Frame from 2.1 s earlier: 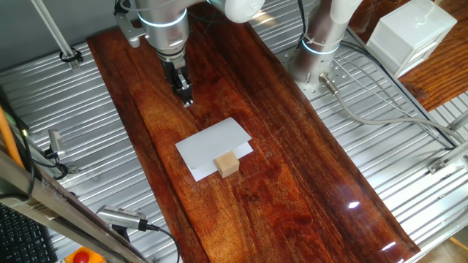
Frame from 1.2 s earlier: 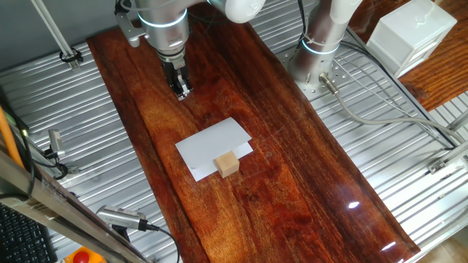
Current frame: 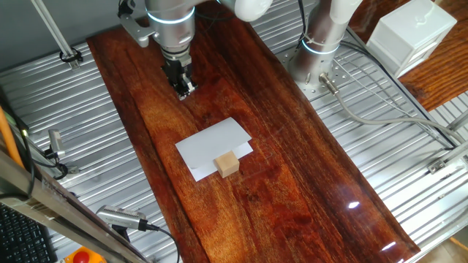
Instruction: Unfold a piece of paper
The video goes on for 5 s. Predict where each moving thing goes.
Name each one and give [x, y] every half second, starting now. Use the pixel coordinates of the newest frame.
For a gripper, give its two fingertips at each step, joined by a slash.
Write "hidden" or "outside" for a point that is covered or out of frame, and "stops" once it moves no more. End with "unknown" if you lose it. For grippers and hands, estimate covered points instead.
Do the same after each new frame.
gripper: [181, 97]/[181, 97] [182, 96]/[182, 96] [181, 97]/[181, 97] [182, 96]/[182, 96] [181, 96]/[181, 96] [181, 96]/[181, 96] [182, 101]/[182, 101] [186, 122]/[186, 122] [191, 129]/[191, 129] [192, 134]/[192, 134] [198, 153]/[191, 145]

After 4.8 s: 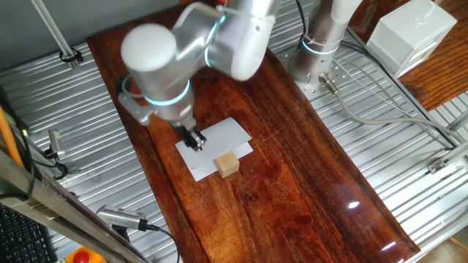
white sheet of paper: [214, 148] [214, 148] [214, 148] [214, 148] [214, 148] [214, 147] [213, 146] [213, 144] [211, 142] [210, 137] [209, 135]
gripper: [195, 147]/[192, 144] [199, 153]/[192, 144] [201, 156]/[194, 147] [205, 162]/[199, 153] [205, 166]/[198, 157] [202, 168]/[195, 159] [200, 164]/[196, 158] [197, 151]/[197, 151] [198, 140]/[198, 140] [197, 134]/[197, 134] [200, 136]/[194, 132]

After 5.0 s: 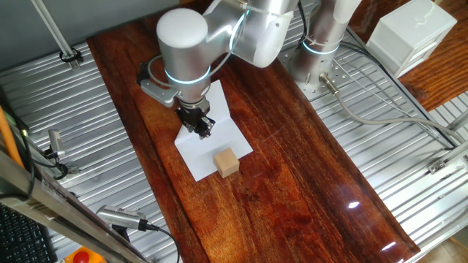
gripper: [200, 136]/[194, 132] [202, 137]/[192, 131] [202, 137]/[193, 130] [202, 137]/[193, 130] [199, 126]/[194, 123] [198, 125]/[193, 122] [198, 125]/[193, 122] [198, 122]/[193, 119] [197, 121]/[192, 118] [197, 121]/[193, 118] [195, 117]/[190, 114]

